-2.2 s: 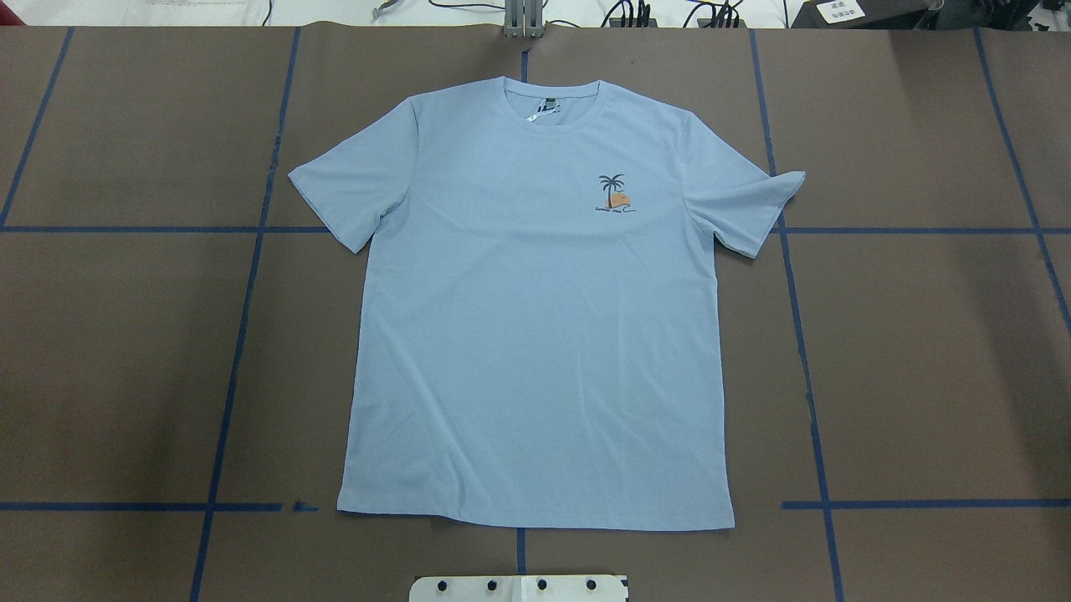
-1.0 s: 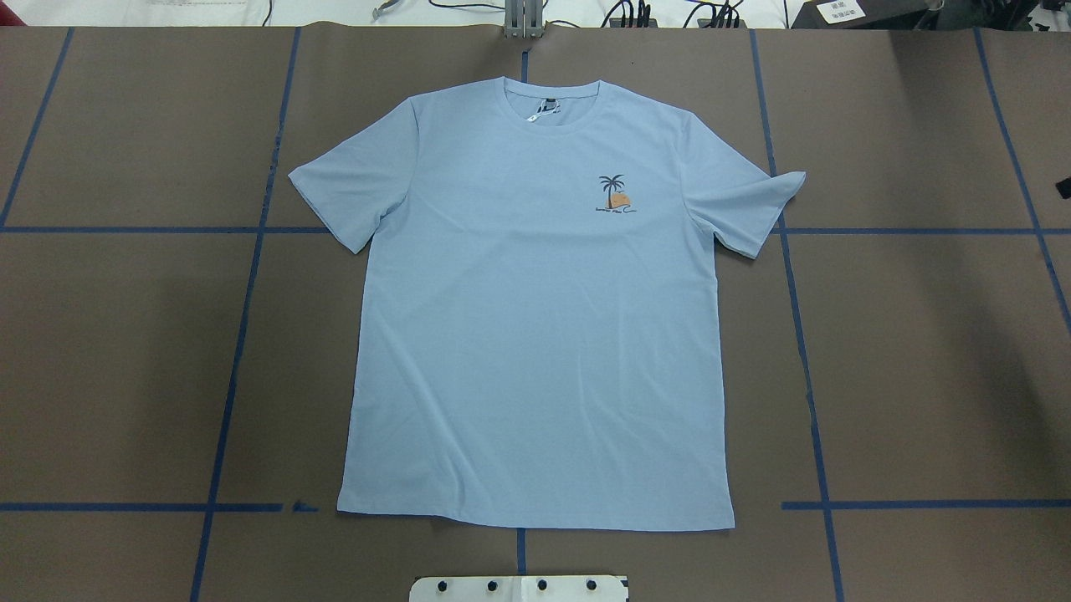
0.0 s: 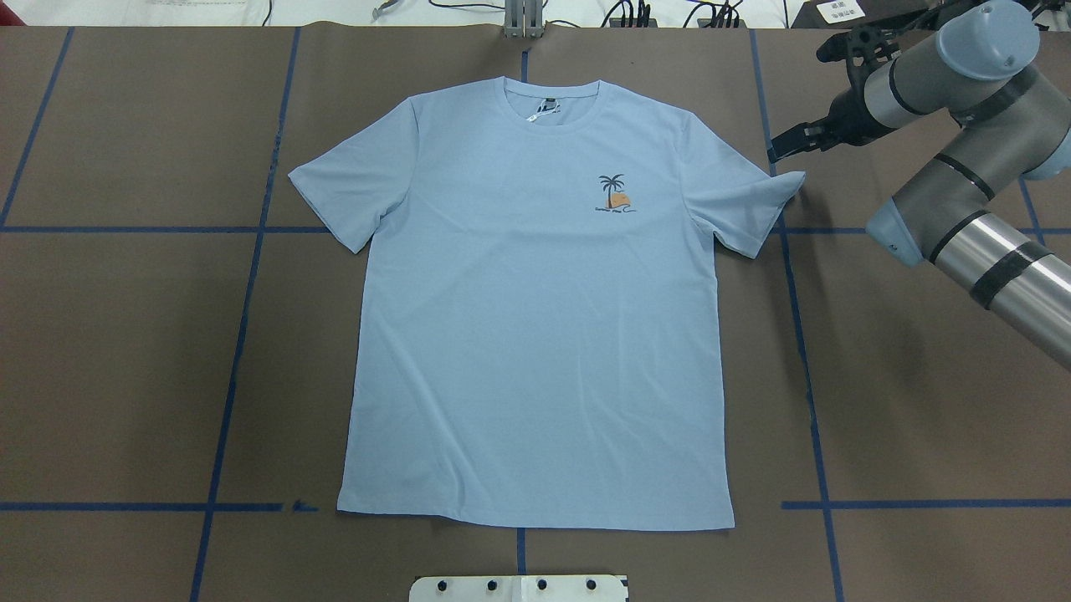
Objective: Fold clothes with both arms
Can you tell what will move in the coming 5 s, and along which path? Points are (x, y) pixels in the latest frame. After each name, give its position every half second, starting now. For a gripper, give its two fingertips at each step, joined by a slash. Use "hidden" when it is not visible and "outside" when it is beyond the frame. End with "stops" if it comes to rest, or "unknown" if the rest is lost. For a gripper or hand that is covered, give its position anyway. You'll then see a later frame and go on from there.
robot's left gripper: outside outside outside outside outside outside outside outside outside outside (28, 102)/(87, 106)
robot's right gripper: (771, 158)/(818, 147) (770, 170)/(815, 159) (763, 184)/(804, 175) (768, 189)/(795, 183) (779, 184)/(793, 181) (783, 180)/(785, 180) (735, 172)/(735, 172) (598, 154)/(599, 154) (566, 139)/(591, 140) (574, 127)/(628, 128) (634, 112)/(692, 112)

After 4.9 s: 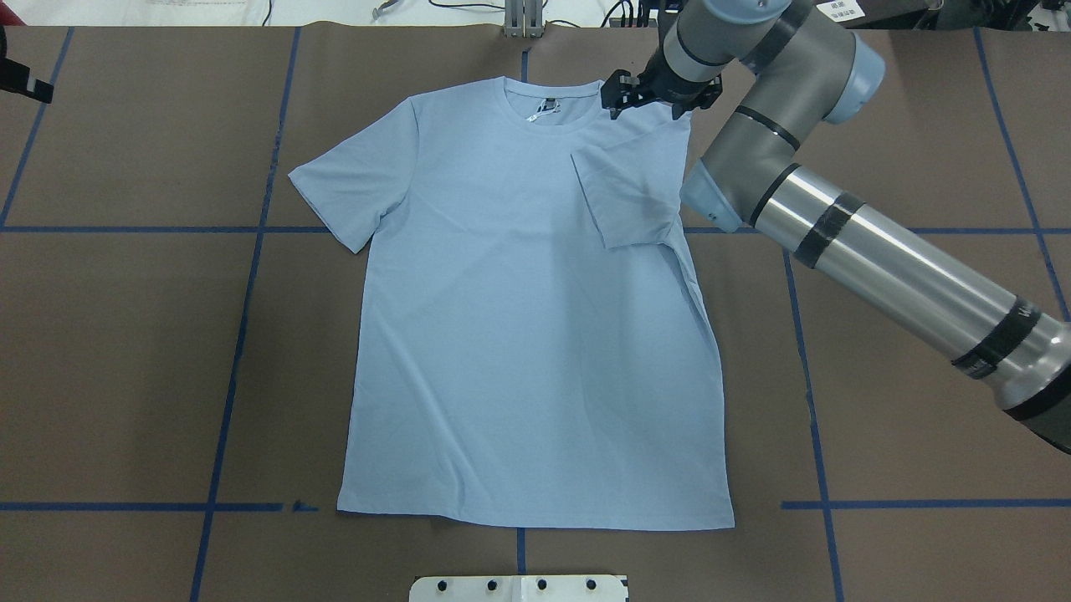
robot's left gripper: outside/(52, 98) (161, 151)/(218, 143) (245, 175)/(300, 161) (264, 163)/(318, 150) (276, 173)/(328, 161) (280, 175)/(327, 165) (281, 176)/(323, 167) (288, 174)/(321, 167) (306, 169)/(315, 167) (340, 151)/(341, 151) (440, 142)/(441, 142)
robot's right gripper: (616, 115)/(672, 115) (708, 110)/(773, 114) (781, 167)/(847, 154) (772, 189)/(832, 174) (762, 192)/(822, 178) stops

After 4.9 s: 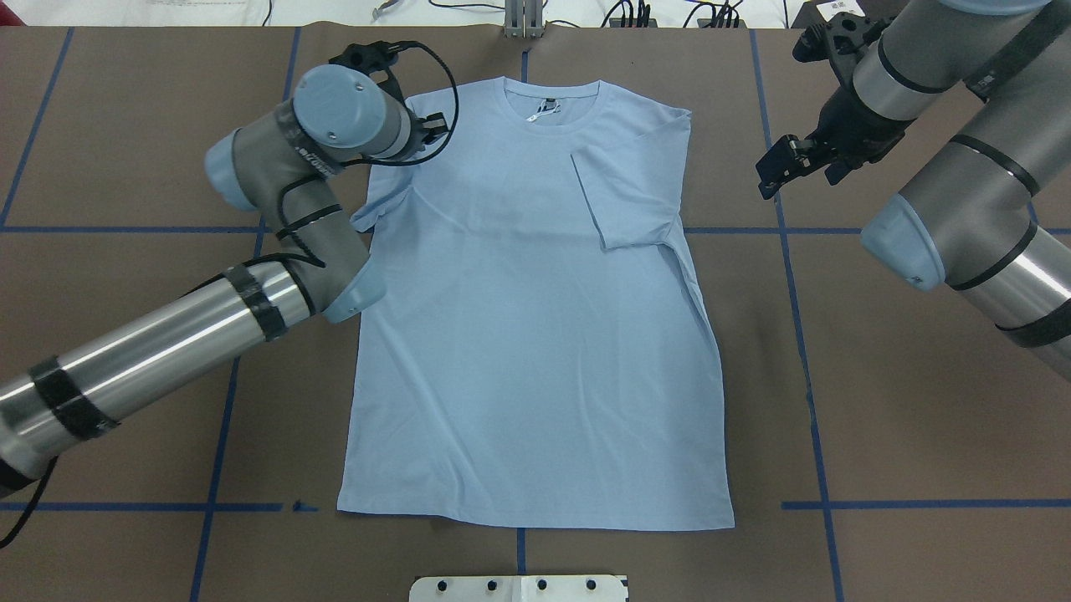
robot's left gripper: (418, 144)/(420, 144) (466, 136)/(466, 135) (484, 140)/(485, 139) (473, 144)/(505, 132) (434, 159)/(488, 144) (344, 193)/(405, 187) (306, 208)/(371, 204) stops
robot's right gripper: (764, 194)/(824, 180) (764, 194)/(825, 181) (765, 195)/(826, 181) (764, 195)/(824, 181) (733, 204)/(795, 195) (668, 296)/(732, 294) (673, 436)/(738, 438) (699, 484)/(765, 486) (695, 494)/(760, 495) (690, 500)/(748, 500) (703, 501)/(736, 501)

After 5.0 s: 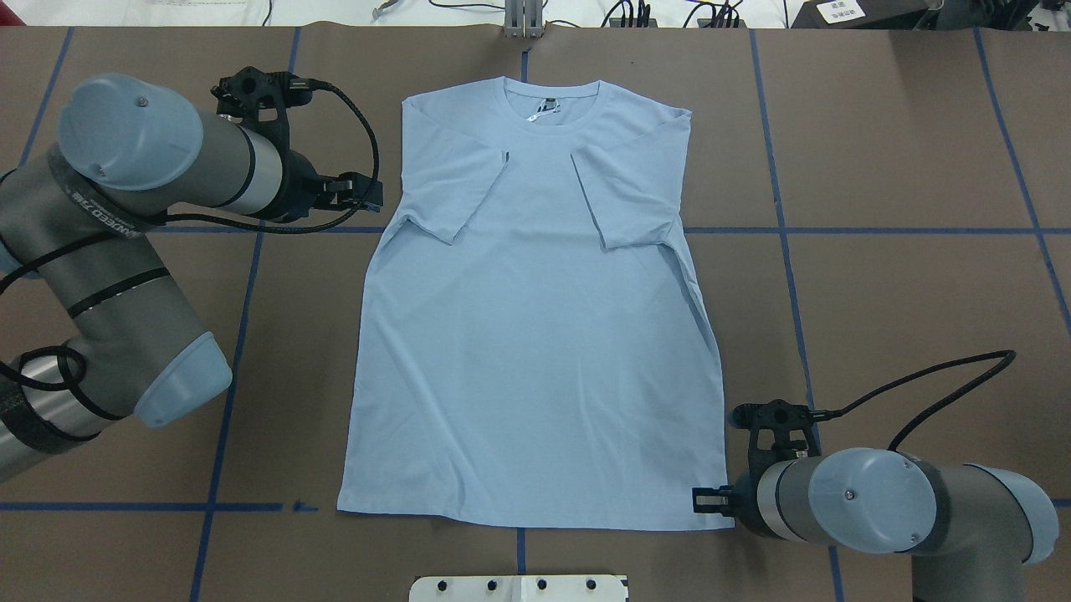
robot's left gripper: (310, 207)/(375, 203) (310, 207)/(375, 204) (311, 207)/(376, 203) (313, 231)/(377, 221) (305, 377)/(369, 356) (313, 486)/(376, 458) (311, 510)/(370, 484) (323, 508)/(374, 486) (333, 505)/(372, 488) (353, 497)/(357, 496) (347, 508)/(349, 508)
robot's right gripper: (704, 501)/(734, 501) (719, 501)/(720, 501) (719, 499)/(719, 499) (717, 500)/(717, 500) (721, 496)/(721, 496) (722, 494)/(722, 494) (722, 492)/(722, 492) (723, 489)/(723, 489) (723, 488)/(723, 488) (725, 489)/(726, 489) (741, 494)/(741, 494)

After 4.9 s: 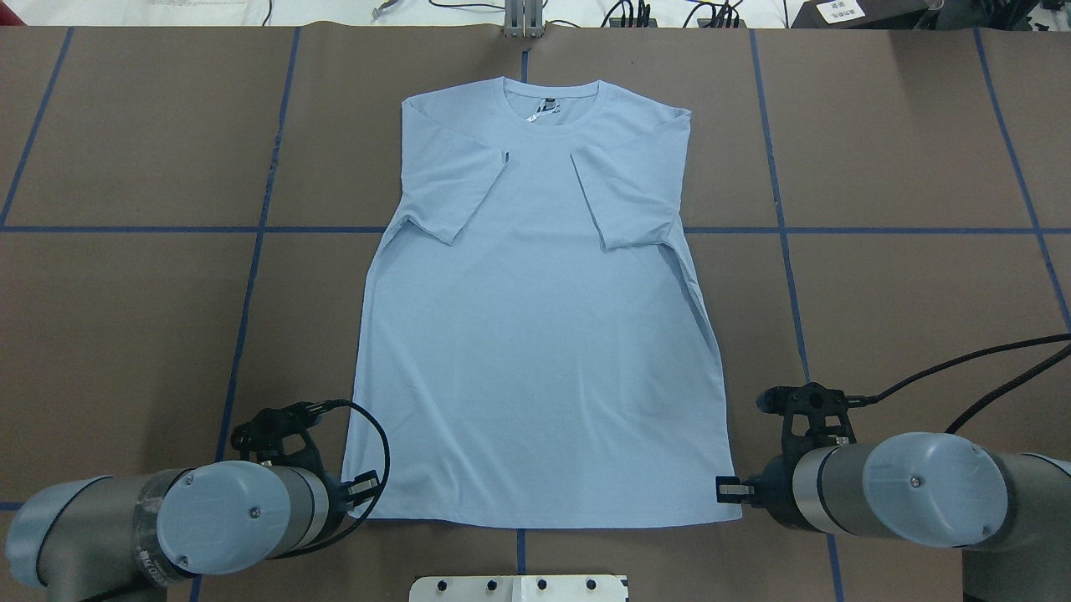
light blue T-shirt: (541, 316) (538, 355) (540, 397) (542, 386) (541, 328) (534, 301) (527, 279) (525, 264) (528, 258) stops
robot's left gripper: (349, 502)/(351, 501) (343, 558)/(345, 558) outside (339, 561)/(342, 560) (324, 444)/(326, 443) (334, 335)/(336, 335) (313, 246)/(315, 245) (318, 205)/(320, 204) (337, 179)/(338, 178) (349, 173)/(351, 172) (359, 169)/(361, 169)
robot's right gripper: (736, 492)/(736, 492) (761, 514)/(762, 514) (791, 580)/(792, 580) (784, 527)/(784, 527) (770, 405)/(770, 405) (723, 277)/(724, 278) (715, 195)/(715, 195) (700, 138)/(700, 138) (701, 131)/(702, 131) (703, 134)/(704, 134) (691, 142)/(692, 143)

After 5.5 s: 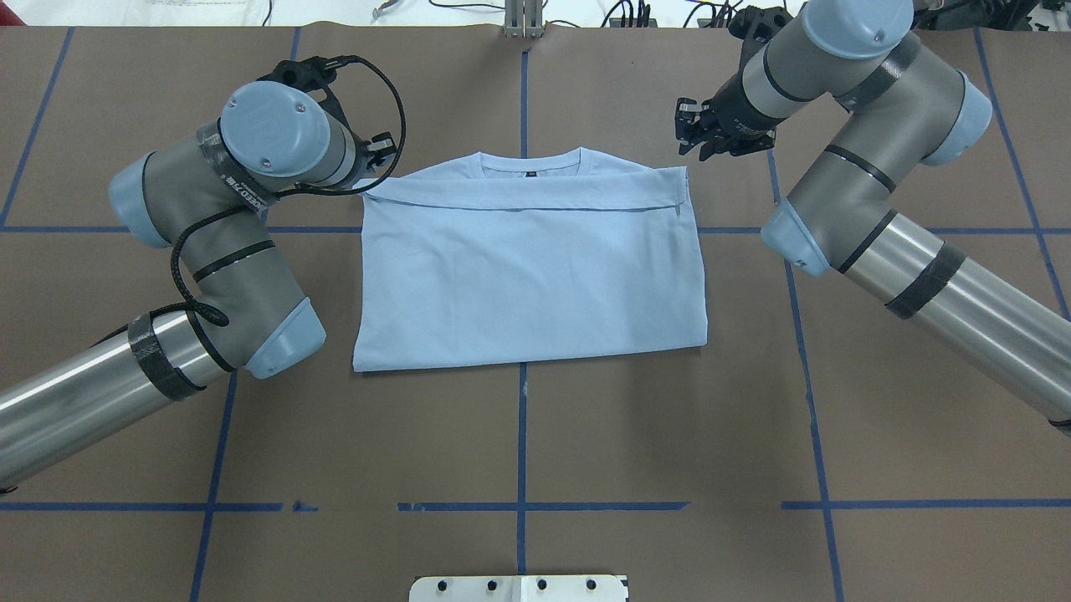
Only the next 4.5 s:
light blue T-shirt: (532, 263) (532, 263) (532, 263) (532, 263) (532, 263) (547, 279) (600, 337) (653, 425) (663, 441) (663, 441)
robot's left gripper: (356, 172)/(367, 167) (333, 178)/(390, 156) (334, 178)/(392, 154) (334, 178)/(393, 155) (334, 178)/(392, 155) (337, 178)/(395, 155) (338, 179)/(396, 156) (356, 195)/(415, 172) (386, 239)/(446, 215) (424, 361)/(478, 323)
robot's right gripper: (684, 150)/(697, 154) (659, 158)/(715, 175) (670, 276)/(727, 284) (675, 314)/(726, 319) (683, 329)/(700, 330) (697, 337)/(697, 337) (749, 459)/(749, 459) outside (752, 564)/(804, 560) (741, 416)/(801, 422)

